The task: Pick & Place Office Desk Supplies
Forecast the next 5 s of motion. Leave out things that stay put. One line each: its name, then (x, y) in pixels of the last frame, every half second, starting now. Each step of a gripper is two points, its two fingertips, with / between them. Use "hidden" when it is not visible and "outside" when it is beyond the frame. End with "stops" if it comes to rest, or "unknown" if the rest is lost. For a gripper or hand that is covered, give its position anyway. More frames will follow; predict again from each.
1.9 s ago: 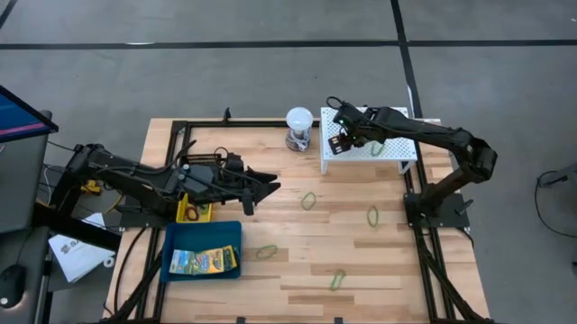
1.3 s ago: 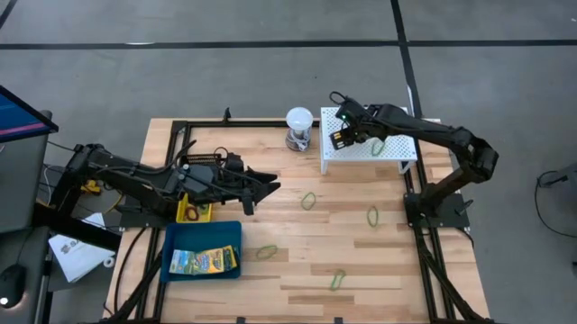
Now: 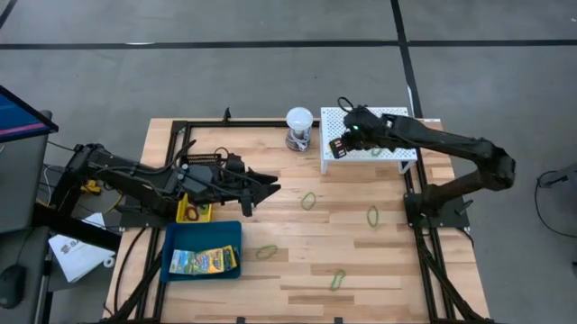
orange-handled scissors: (343, 143) (335, 175) (330, 206) (323, 212) (317, 211) (316, 211) (294, 235) (223, 217) (204, 208) (202, 206) (200, 204)
robot's left gripper: (278, 179)/(281, 186) (285, 214)/(287, 221) (313, 214)/(314, 219) (314, 211)/(316, 215) (314, 212)/(315, 216) (314, 216)/(314, 217) (308, 233)/(308, 233) (230, 212)/(230, 212) (197, 200)/(197, 200) stops
robot's right gripper: (340, 140)/(341, 140) (335, 175)/(335, 175) (331, 206)/(331, 206) (324, 206)/(324, 206) (317, 204)/(317, 204) (316, 203)/(316, 203) (313, 207)/(316, 201) (314, 209)/(318, 201) stops

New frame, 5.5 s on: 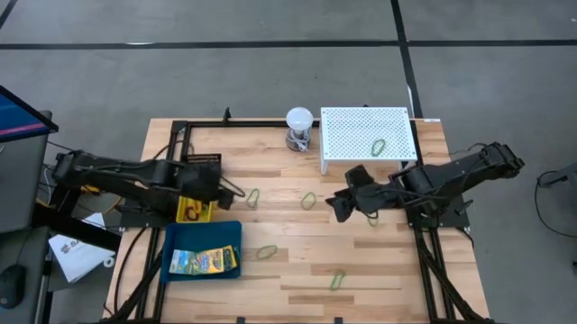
green rubber band: (378, 148) hidden hidden (378, 148) (378, 148) hidden hidden (371, 161) (369, 190) (356, 233) (342, 238)
robot's left gripper: (224, 198)/(233, 201) (282, 187)/(280, 191) (294, 180)/(293, 185) (292, 178)/(290, 183) (292, 178)/(290, 183) (292, 178)/(290, 182) (292, 177)/(290, 182) (293, 180)/(291, 185) (284, 243)/(284, 250) (300, 196)/(298, 204) (340, 219)/(332, 229)
robot's right gripper: (327, 199)/(336, 193) (367, 169)/(379, 166) (377, 145)/(386, 144) (372, 140)/(379, 140) (369, 149)/(376, 149) (368, 153)/(374, 152) (368, 153)/(368, 153) (368, 149)/(368, 149) (369, 193)/(369, 193) (355, 237)/(355, 237) (348, 244)/(348, 244)

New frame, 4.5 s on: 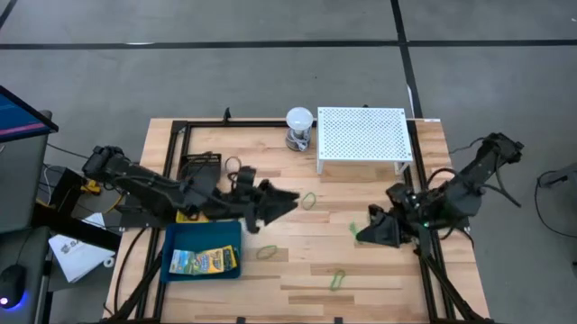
green rubber band: (356, 233) (342, 238) (340, 238) (337, 240) (335, 242) (337, 245) (270, 263) hidden hidden hidden hidden
robot's left gripper: (300, 196)/(298, 204) (340, 219)/(332, 229) (339, 223)/(331, 232) (336, 234)/(329, 241) (330, 245)/(330, 246) (331, 256)/(331, 256) (268, 273)/(268, 273) (218, 211)/(218, 211) (203, 164)/(203, 164) (204, 169)/(204, 169) (204, 168)/(208, 168)
robot's right gripper: (355, 237)/(355, 237) (348, 244)/(348, 244) (348, 244)/(348, 244) (342, 238)/(342, 238) (341, 235)/(341, 235) (342, 234)/(340, 233) (344, 233)/(335, 228) (342, 227)/(335, 222) (344, 226)/(336, 222) (344, 225)/(336, 221) (342, 220)/(335, 215)

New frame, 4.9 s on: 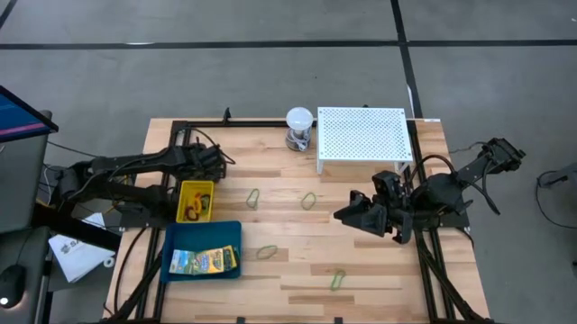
green rubber band: (253, 198) (253, 198) (253, 198) hidden hidden hidden hidden hidden hidden hidden (205, 165)
robot's left gripper: (205, 170)/(207, 170) (202, 164)/(211, 164) (255, 185)/(257, 189) (254, 206)/(258, 214) (256, 203)/(264, 209) (252, 202)/(259, 206) (251, 203)/(255, 206) (258, 215)/(258, 215) (221, 244)/(221, 244) (236, 178)/(236, 178) (209, 154)/(209, 154)
robot's right gripper: (342, 220)/(335, 216) (340, 217)/(333, 212) (336, 214)/(330, 209) (338, 212)/(331, 207) (344, 211)/(336, 206) (345, 213)/(337, 208) (345, 213)/(337, 208) (345, 215)/(338, 210) (348, 213)/(341, 208) stops

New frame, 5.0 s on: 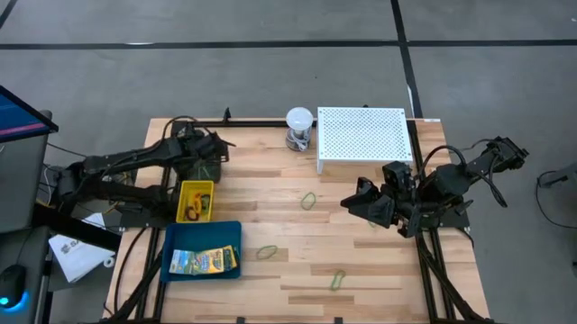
green rubber band: (266, 252) (266, 252) (266, 252) (266, 252) (266, 252) hidden hidden hidden hidden (288, 145) hidden
robot's left gripper: (209, 154)/(209, 154) (210, 163)/(210, 163) (208, 166)/(216, 165) (268, 183)/(269, 184) (265, 249)/(265, 255) (271, 250)/(271, 258) (272, 241)/(273, 247) (274, 251)/(274, 251) (301, 272)/(301, 272) (271, 130)/(271, 130) (200, 144)/(200, 144)
robot's right gripper: (349, 210)/(341, 204) (349, 210)/(341, 204) (348, 210)/(341, 204) (349, 214)/(341, 208) (352, 220)/(344, 214) (354, 224)/(345, 218) stops

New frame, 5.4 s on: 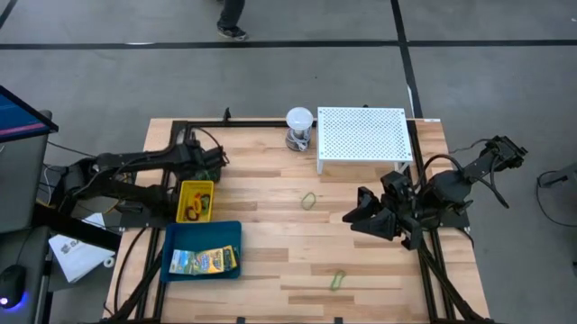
robot's left gripper: (194, 162)/(194, 162) (193, 164)/(198, 164) (240, 166)/(246, 169) (277, 222)/(279, 230) (306, 204)/(310, 213) (308, 204)/(312, 211) (309, 205)/(309, 207) (331, 208)/(331, 208) (242, 198)/(242, 198) (205, 179)/(205, 179) (209, 174)/(209, 174)

